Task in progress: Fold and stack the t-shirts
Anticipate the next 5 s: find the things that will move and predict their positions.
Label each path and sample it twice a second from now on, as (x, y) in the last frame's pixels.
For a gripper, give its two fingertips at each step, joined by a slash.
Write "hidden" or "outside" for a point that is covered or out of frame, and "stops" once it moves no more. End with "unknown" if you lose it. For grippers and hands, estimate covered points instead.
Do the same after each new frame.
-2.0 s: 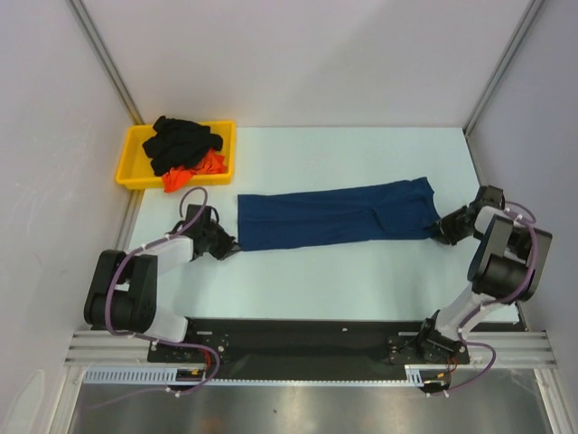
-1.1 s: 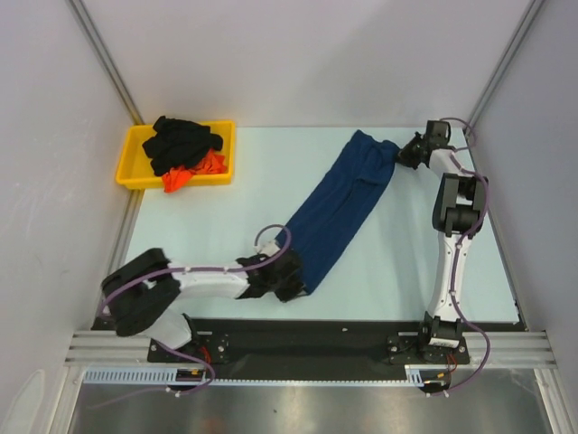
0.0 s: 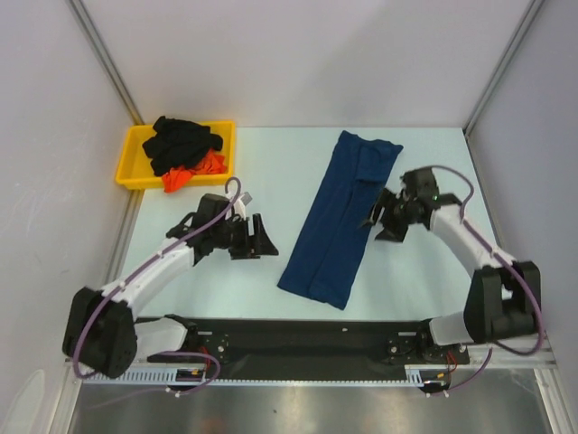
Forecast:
navy blue t-shirt with cartoon print: (342, 218) (342, 218) (342, 218) (344, 220) (347, 223) (350, 225) (350, 225) (352, 213) (355, 198) (357, 190) (357, 190)
robot's left gripper: (261, 255)/(278, 252) (270, 268)/(281, 266) (274, 279)/(287, 278) (284, 284)/(286, 283) (289, 291)/(300, 290) (295, 295)/(303, 294) (299, 297)/(299, 297) (308, 277)/(308, 277) (337, 199)/(337, 199) (333, 185)/(333, 185) (334, 183)/(336, 181)
robot's right gripper: (360, 226)/(375, 237) (344, 291)/(355, 299) (338, 294)/(347, 301) (353, 300)/(353, 300) (367, 306)/(367, 307) (356, 306)/(364, 312) (362, 312)/(362, 312) (371, 289)/(371, 289) (390, 207)/(390, 207) (387, 197)/(387, 197) (385, 194)/(385, 194)

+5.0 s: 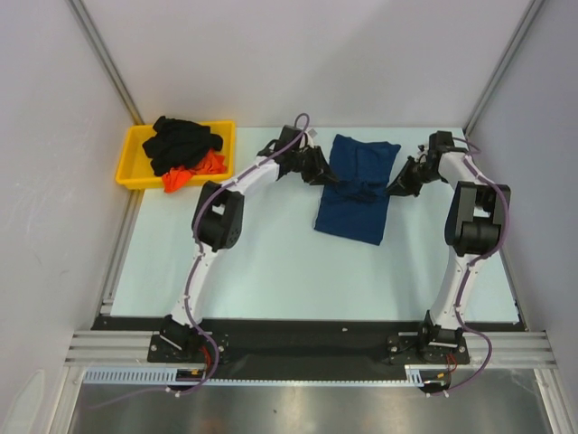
robot's left gripper: (333, 182)/(337, 180) (307, 180)/(320, 177) (331, 207)/(337, 206) (324, 222)/(330, 221) (321, 223)/(328, 222) (320, 225)/(327, 224) (320, 215)/(330, 213) (316, 216)/(328, 214) (304, 221)/(317, 218) (305, 231)/(317, 220) (312, 232)/(319, 222)
robot's right gripper: (385, 194)/(386, 194) (389, 181)/(401, 190) (367, 197)/(367, 197) (372, 190)/(372, 190) (358, 191)/(358, 191) (361, 179)/(361, 179) (382, 152)/(382, 152) (379, 161)/(379, 161) (393, 147)/(402, 162) (381, 220)/(391, 238) (382, 242)/(385, 257)

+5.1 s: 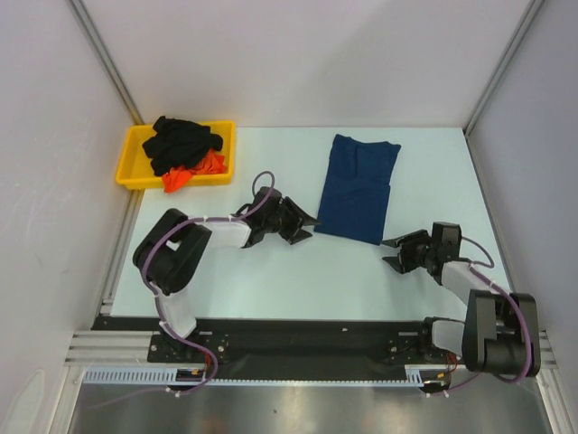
navy blue t-shirt with cartoon print: (357, 190) (357, 190) (357, 190) (357, 190) (357, 190) (355, 193) (345, 214) (337, 232) (336, 227) (336, 215) (336, 211)
robot's left gripper: (312, 233)/(319, 223) (313, 236)/(320, 227) (315, 233)/(320, 224) (317, 230)/(319, 227) (318, 228)/(318, 228) (317, 229)/(317, 229) (308, 258)/(308, 258) (297, 286)/(297, 286) (292, 262)/(292, 262) (310, 181)/(310, 181) (314, 176)/(314, 176)
robot's right gripper: (382, 242)/(384, 257) (378, 239)/(380, 251) (380, 235)/(380, 245) (378, 235)/(379, 245) (379, 234)/(379, 242) (378, 242)/(378, 242) (374, 263)/(374, 263) (370, 295)/(370, 295) (368, 276)/(368, 276) (372, 190)/(372, 190) (374, 185)/(374, 185)

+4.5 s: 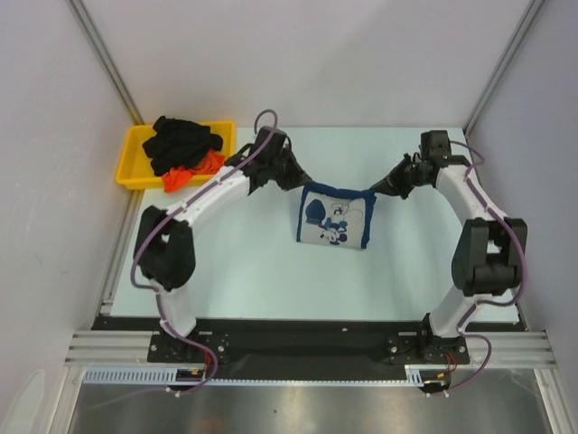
navy blue t-shirt with cartoon print: (336, 215) (336, 212) (336, 208) (336, 210) (336, 210) (336, 210) (348, 212) (406, 235) (444, 254) (461, 265) (468, 270)
robot's left gripper: (310, 181)/(310, 181) (314, 176)/(314, 176) (304, 170)/(313, 163) (268, 178)/(286, 174) (238, 217)/(258, 215) (236, 222)/(255, 221) (238, 222)/(257, 221) (242, 227)/(260, 226) (244, 232)/(262, 233) stops
robot's right gripper: (372, 190)/(372, 190) (374, 185)/(374, 185) (375, 174)/(382, 184) (365, 192)/(384, 204) (354, 198)/(374, 206) (357, 202)/(367, 205) (376, 210)/(376, 210) (435, 242)/(435, 242) (478, 277)/(478, 277) (487, 290)/(487, 290) (492, 297)/(492, 297)

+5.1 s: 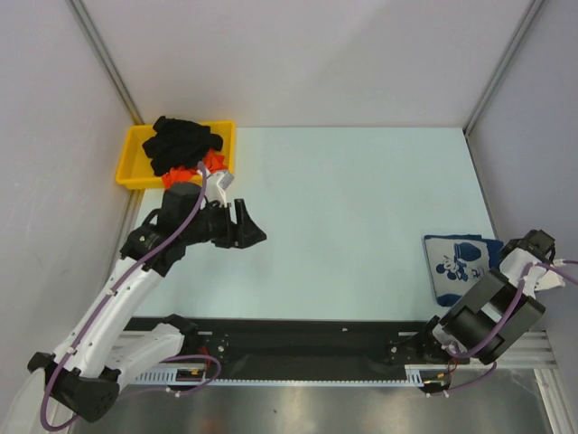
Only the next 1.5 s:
robot's left gripper: (248, 233)/(265, 235) (246, 241)/(263, 243) (244, 263)/(259, 265) (258, 283)/(264, 277)
robot's right gripper: (493, 295)/(494, 297) (490, 260)/(499, 288) (377, 210)/(394, 230) (341, 277)/(352, 289)

